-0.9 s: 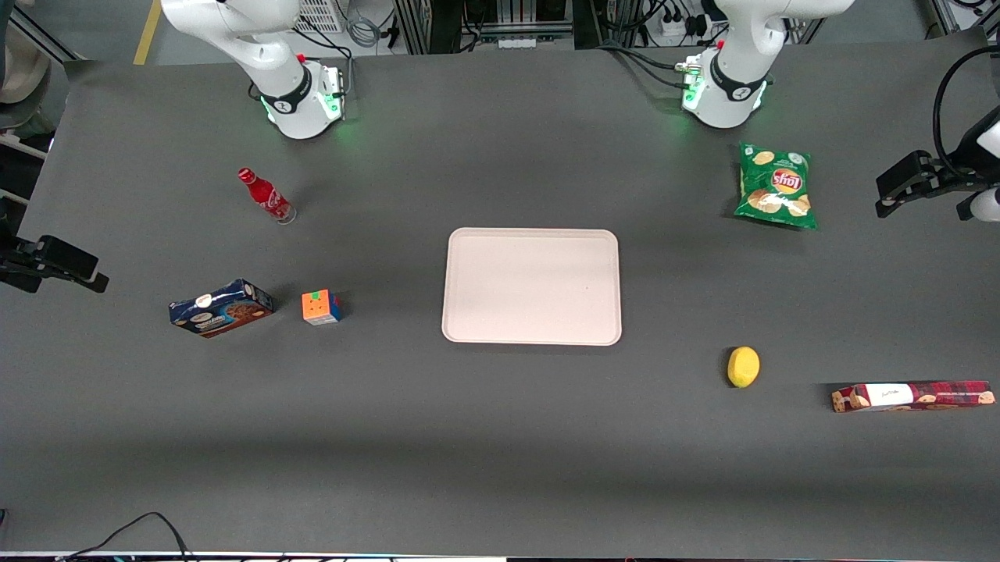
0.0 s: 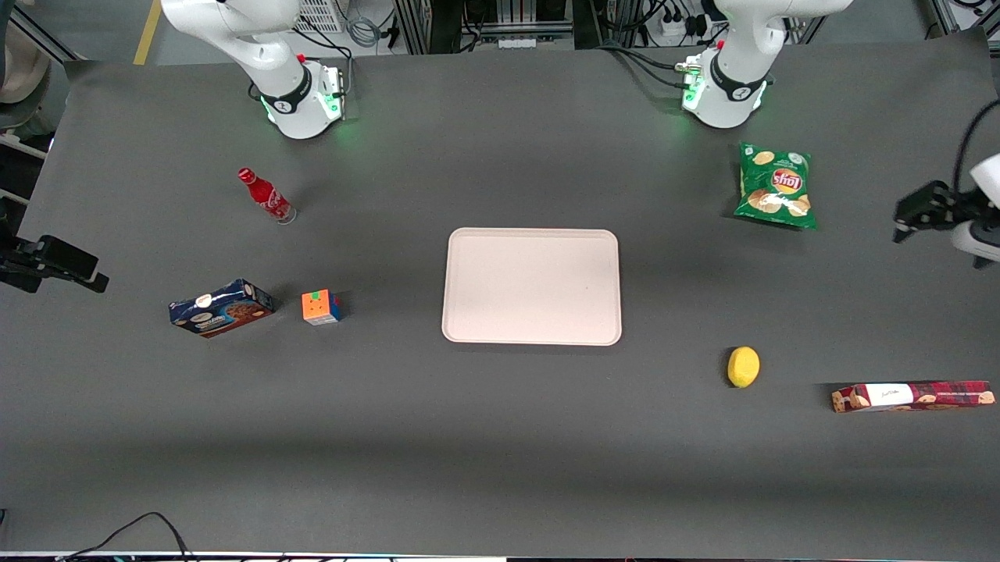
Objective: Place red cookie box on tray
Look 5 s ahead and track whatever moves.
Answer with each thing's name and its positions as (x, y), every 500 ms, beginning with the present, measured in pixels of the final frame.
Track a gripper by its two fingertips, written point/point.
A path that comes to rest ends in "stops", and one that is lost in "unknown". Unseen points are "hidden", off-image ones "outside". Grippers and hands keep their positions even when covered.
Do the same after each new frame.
red cookie box: (912, 397) (912, 397) (912, 397) (912, 397) (912, 397) (912, 397) (912, 397) (915, 398) (925, 400) (932, 389) (928, 369)
gripper: (896, 238)/(970, 261) (988, 286)/outside (973, 327)/outside (949, 352)/(982, 399) (917, 365)/(943, 411) (913, 371)/(937, 416) (900, 375)/(923, 418) (903, 394)/(909, 405) (912, 399)/(918, 409) (929, 391)/(936, 399) (924, 372)/(931, 380)

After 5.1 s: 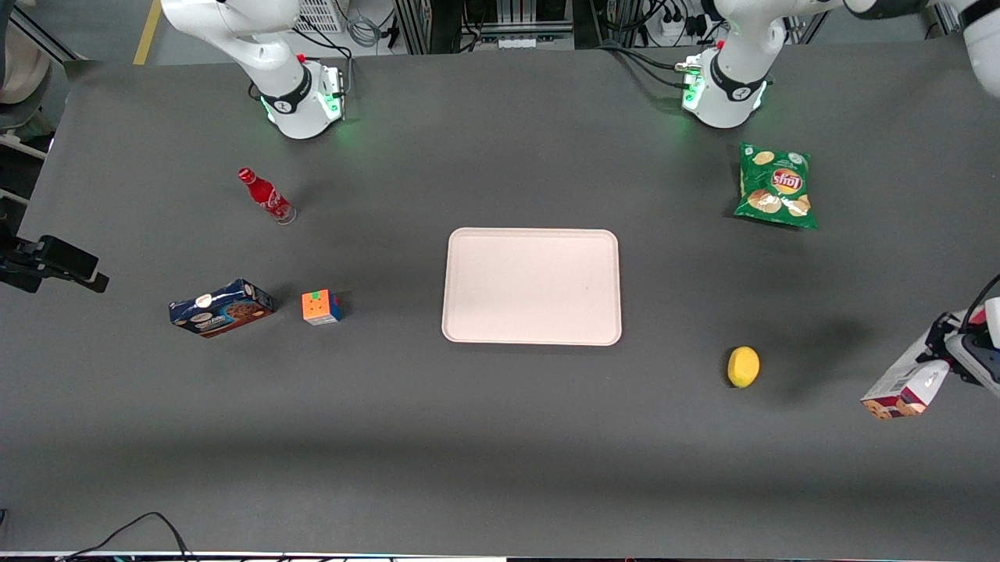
red cookie box: (927, 364) (890, 329) (800, 293) (718, 279) (653, 272) (617, 272) (605, 275) stops
gripper: (921, 359)/(928, 367) (880, 329)/(888, 334) (788, 295)/(797, 296) (709, 283)/(718, 283) (642, 273)/(650, 272) (602, 276)/(610, 276) (597, 278)/(604, 277) (598, 280)/(605, 280) (590, 283)/(611, 282) (581, 294)/(624, 292) (634, 310)/(685, 308)

